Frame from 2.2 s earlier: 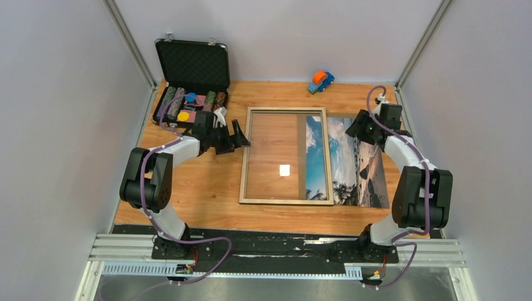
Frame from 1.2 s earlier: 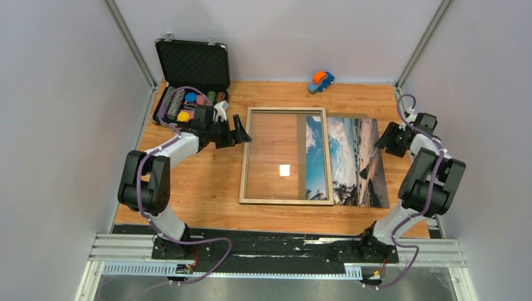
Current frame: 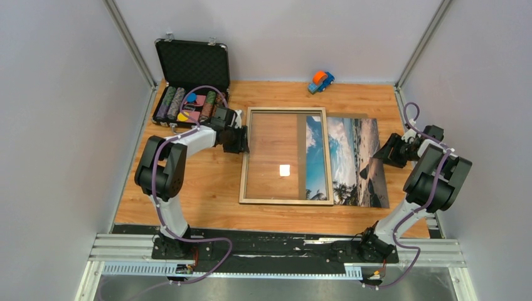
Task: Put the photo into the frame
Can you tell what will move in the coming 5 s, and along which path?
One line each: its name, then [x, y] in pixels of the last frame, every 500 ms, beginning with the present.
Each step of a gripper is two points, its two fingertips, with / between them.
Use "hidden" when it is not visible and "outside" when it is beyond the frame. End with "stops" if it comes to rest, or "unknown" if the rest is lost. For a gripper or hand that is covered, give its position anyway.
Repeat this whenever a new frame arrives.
wooden picture frame: [286, 155] [285, 155] [281, 155] [274, 152] [270, 150] stops
robot's left gripper: [239, 152]/[249, 152] [242, 152]/[248, 152] [238, 150]/[241, 149] [231, 147]/[234, 146] [227, 146]/[230, 146] [217, 146]/[234, 142] [247, 134]/[265, 135] [319, 152]/[333, 159] [326, 167]/[341, 173] [329, 169]/[343, 174] [330, 171]/[344, 175]

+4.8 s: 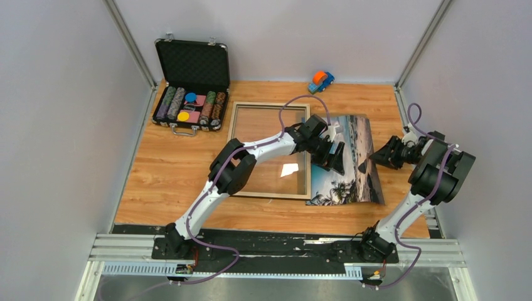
robot's right gripper: [370, 157]/[375, 161] [367, 157]/[371, 161] [368, 158]/[372, 162] [369, 157]/[372, 161] [364, 160]/[367, 164] [360, 160]/[361, 161] [370, 150]/[371, 150] [364, 154]/[365, 155] [363, 157]/[365, 159] [361, 160]/[361, 160] [369, 154]/[369, 154]

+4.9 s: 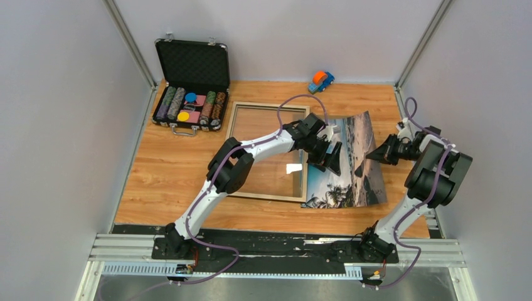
beach photo: [340, 161] [340, 161] [340, 161] [340, 161] [343, 158] [346, 155] [341, 153] [333, 154] [330, 156] stops
robot's left gripper: [326, 171]/[340, 175] [325, 171]/[340, 175] [323, 170]/[338, 174] [313, 160]/[327, 169] [311, 162]/[322, 177] [310, 164]/[322, 178] [319, 141]/[336, 143] [315, 124]/[330, 114] [316, 130]/[329, 117] [316, 133]/[326, 122] [319, 132]/[325, 125]
robot's right gripper: [367, 156]/[367, 156] [369, 153]/[369, 154] [363, 154]/[364, 156] [360, 153]/[360, 153] [367, 146]/[367, 147] [368, 143]/[368, 143] [356, 136]/[357, 136] [334, 138]/[334, 138] [324, 139]/[325, 138] [320, 140]/[322, 139] [318, 141]/[321, 140]

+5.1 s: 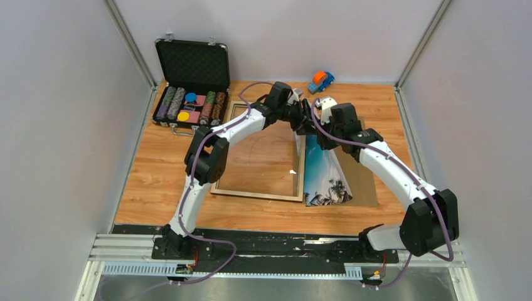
beach photo: [327, 156] [327, 156] [326, 155] [323, 152] [314, 145] [317, 129] [278, 119] [268, 144] [262, 151] [258, 150] [258, 147]
robot's left gripper: [319, 133]/[325, 127] [321, 133]/[321, 133] [320, 137]/[320, 137] [321, 130]/[321, 130] [314, 120]/[314, 120] [307, 112]/[307, 112] [262, 102]/[262, 102] [240, 133]/[240, 133] [230, 138]/[230, 138] [227, 136]/[227, 136] [229, 132]/[229, 132]
robot's right gripper: [317, 142]/[322, 140] [313, 143]/[323, 139] [319, 137]/[337, 130] [334, 130]/[353, 126] [341, 128]/[360, 126] [341, 128]/[360, 126] [340, 128]/[359, 126] [337, 128]/[354, 127] [345, 133]/[346, 133] [348, 135]/[349, 135] [354, 135]/[355, 136]

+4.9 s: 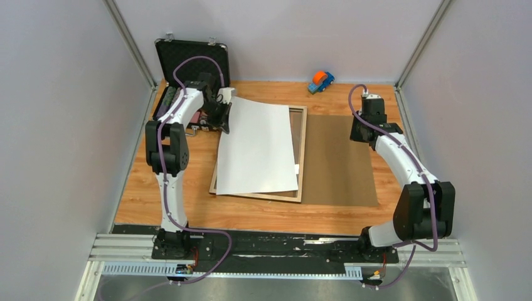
robot's left gripper: [228, 132]/[228, 132] [229, 132]/[229, 132] [231, 132]/[231, 132] [237, 131]/[237, 131] [238, 131]/[238, 131] [239, 130]/[239, 130] [231, 127]/[243, 133] [229, 125]/[244, 133] [226, 117]/[242, 125] [237, 130]/[253, 138] [268, 134]/[282, 141]
robot's right gripper: [354, 136]/[355, 136] [353, 137]/[354, 137] [350, 140]/[351, 140] [350, 140]/[350, 140] [350, 141]/[350, 141] [350, 141]/[350, 141] [350, 141]/[351, 141] [349, 141]/[350, 141] [349, 142]/[349, 142] [343, 141]/[360, 143] [352, 152]/[372, 159]

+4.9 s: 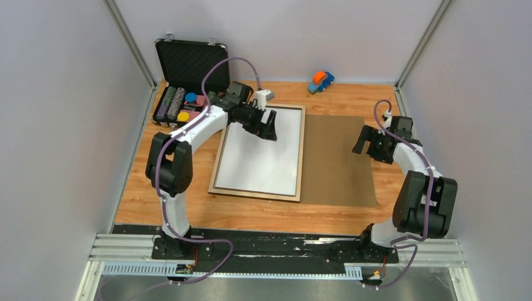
wooden picture frame: [260, 150] [260, 150] [261, 150] [266, 148] [269, 147] [269, 147] [269, 147] [274, 142] [288, 135] stops
beach photo: [261, 150] [261, 150] [262, 149] [267, 148] [269, 147] [269, 147] [269, 147] [274, 142] [288, 135] stops
brown backing board: [334, 160] [334, 160] [335, 159] [339, 154] stops
robot's left gripper: [263, 133]/[277, 139] [277, 142]/[291, 152] [254, 150]/[268, 164] [256, 148]/[269, 163] [286, 145]/[298, 160] [319, 170]/[325, 191] [316, 170]/[322, 191] [305, 166]/[312, 187] [289, 166]/[298, 186] [290, 172]/[300, 185] [296, 180]/[296, 180]
robot's right gripper: [352, 150]/[373, 158] [348, 155]/[365, 159] [324, 163]/[341, 157] [333, 157]/[347, 152] [348, 155]/[362, 152] [348, 155]/[363, 152] [350, 155]/[364, 153] stops

